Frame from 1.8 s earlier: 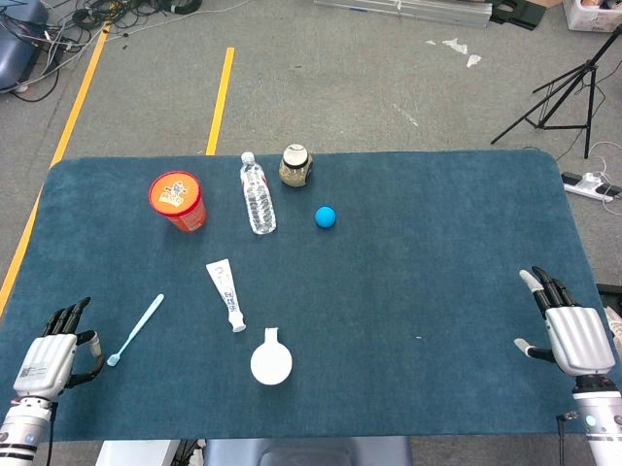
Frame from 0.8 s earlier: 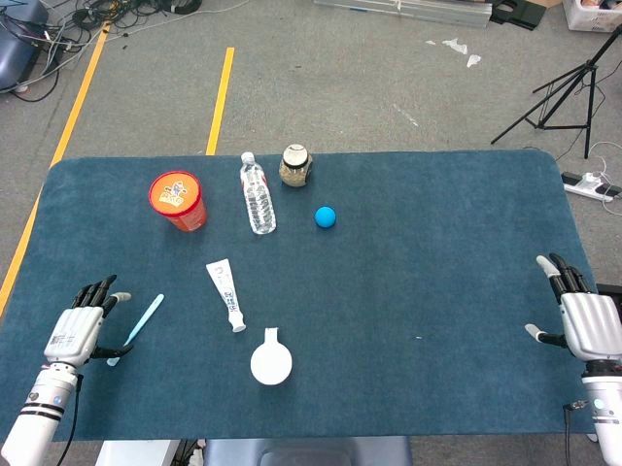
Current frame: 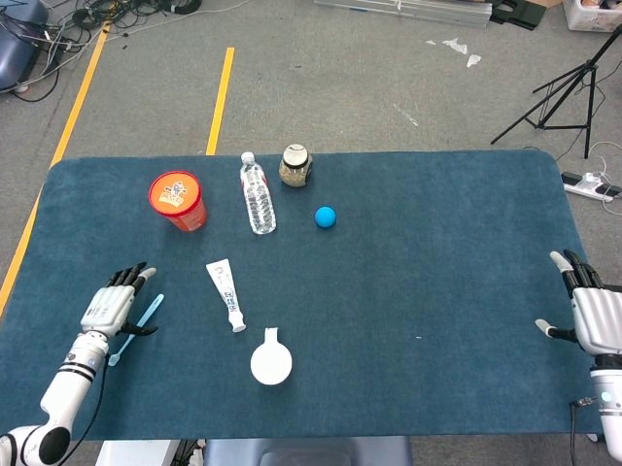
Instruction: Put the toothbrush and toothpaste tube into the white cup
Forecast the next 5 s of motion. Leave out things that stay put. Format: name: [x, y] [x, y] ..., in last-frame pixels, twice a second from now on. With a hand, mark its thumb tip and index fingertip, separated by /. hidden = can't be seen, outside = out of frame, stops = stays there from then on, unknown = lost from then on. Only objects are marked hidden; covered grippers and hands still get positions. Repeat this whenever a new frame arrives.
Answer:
light blue toothbrush: [136, 329] [136, 329] [136, 329] [136, 329] [136, 329] [132, 326] [127, 321] [123, 315] stops
left robot hand: [157, 328]/[155, 270] [162, 324]/[161, 268] [158, 328]/[156, 272] [153, 328]/[149, 272] [148, 328]/[143, 273] [143, 326]/[136, 271] [137, 323]/[130, 266] [133, 318]/[126, 261] [138, 313]/[131, 273] [143, 310]/[135, 291] [142, 311]/[133, 294]

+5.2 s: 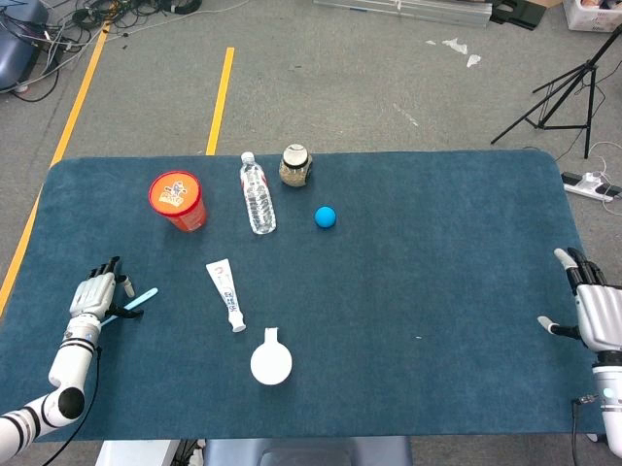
light blue toothbrush: [121, 312] [121, 311] [120, 311] [120, 311] [117, 310] [111, 306] [111, 307] [140, 309] [186, 306] [221, 304] [241, 316]
left robot hand: [143, 312]/[132, 295] [139, 307]/[132, 297] [139, 307]/[132, 298] [137, 305]/[131, 299] [135, 305]/[128, 298] [129, 300]/[122, 293] [129, 300]/[122, 293] [155, 304]/[149, 295] [195, 302]/[190, 290] [227, 299]/[222, 286] [248, 312]/[241, 298]
right robot hand: [539, 317]/[556, 249] [539, 317]/[557, 249] [539, 317]/[557, 249] [540, 317]/[558, 249] [540, 317]/[557, 249] [536, 320]/[553, 251] [529, 324]/[542, 255] [526, 328]/[536, 259] [529, 329]/[540, 260] [532, 330]/[545, 260] [532, 329]/[546, 259]

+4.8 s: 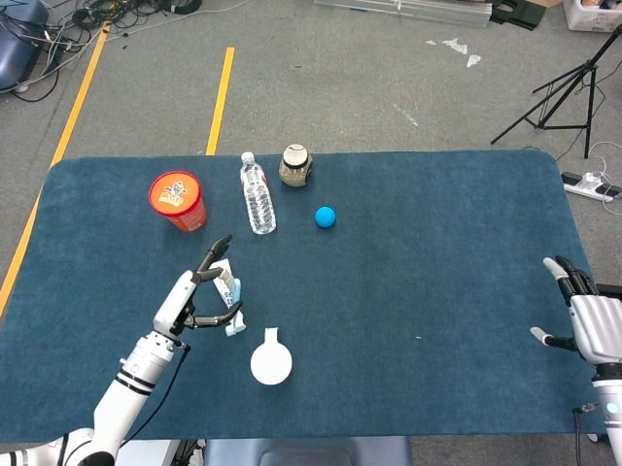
light blue toothbrush: [234, 307] [252, 329] [269, 329] [280, 339] [281, 343] [279, 349] [276, 355] [278, 358] [282, 365] [273, 375] [273, 375]
left robot hand: [241, 303]/[234, 289] [258, 325]/[252, 311] [276, 329]/[270, 316] [286, 336]/[280, 324] [286, 341]/[281, 329] [286, 349]/[281, 335] [282, 354]/[279, 340] [278, 352]/[279, 339] [271, 346]/[281, 335] [252, 336]/[265, 319] [204, 306]/[219, 302]

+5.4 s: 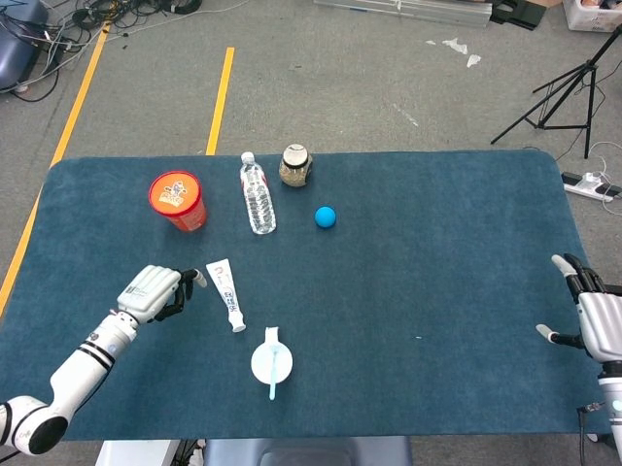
white toothpaste tube: [226, 292] [226, 292] [226, 292] [226, 293] [224, 295] [216, 297] [224, 295] [225, 295] [230, 295] [233, 297] [229, 304]
left robot hand: [183, 289]/[205, 285] [201, 292]/[221, 284] [224, 302]/[242, 297] [228, 308]/[244, 304] [219, 310]/[231, 308] [205, 310]/[215, 308] [211, 310]/[222, 308] [222, 314]/[232, 315] [213, 316]/[220, 319] [200, 316]/[205, 319] [190, 311]/[198, 310]

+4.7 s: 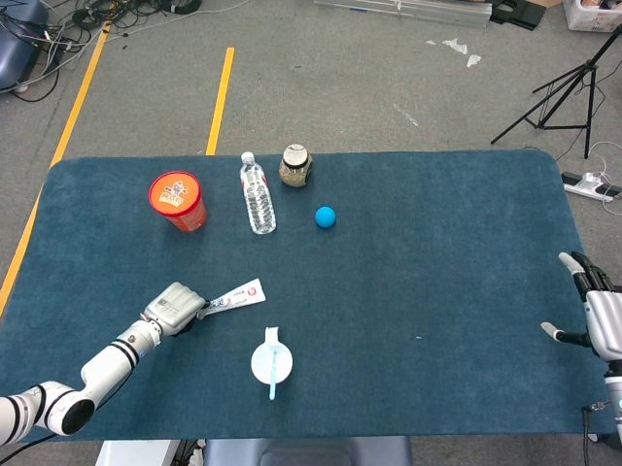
white toothpaste tube: [232, 299] [227, 308] [226, 310] [226, 310] [226, 310] [226, 309] [224, 308] [217, 304] [194, 299] [158, 300] [151, 301]
left robot hand: [194, 316]/[200, 317] [187, 307]/[197, 305] [192, 311]/[204, 291] [200, 315]/[212, 286] [206, 317]/[215, 291] [205, 314]/[209, 296] [201, 311]/[201, 299] [196, 309]/[193, 297] [180, 304]/[176, 293] [160, 306]/[155, 292] [149, 305]/[141, 292]

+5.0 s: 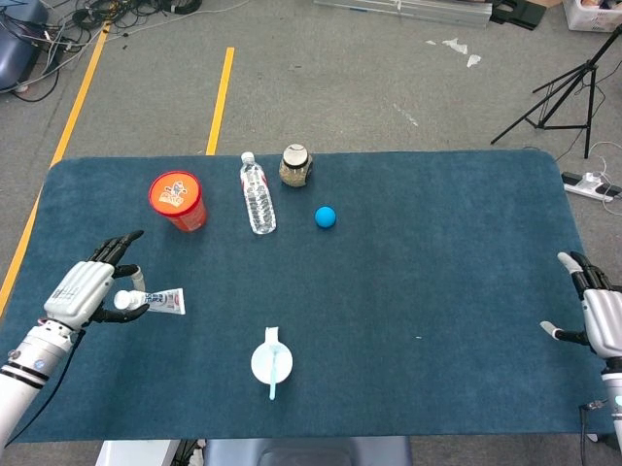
white toothpaste tube: [151, 301] [167, 320] [198, 336] [228, 347] [248, 352] [256, 357] [256, 354] [257, 356] [264, 355] stops
left robot hand: [149, 305]/[141, 292] [168, 325]/[161, 310] [201, 342]/[196, 325] [232, 355]/[229, 336] [253, 361]/[251, 343] [259, 367]/[258, 349] [257, 360]/[257, 343] [257, 362]/[259, 345] [260, 361]/[272, 345] [256, 353]/[279, 328] [242, 345]/[271, 310]

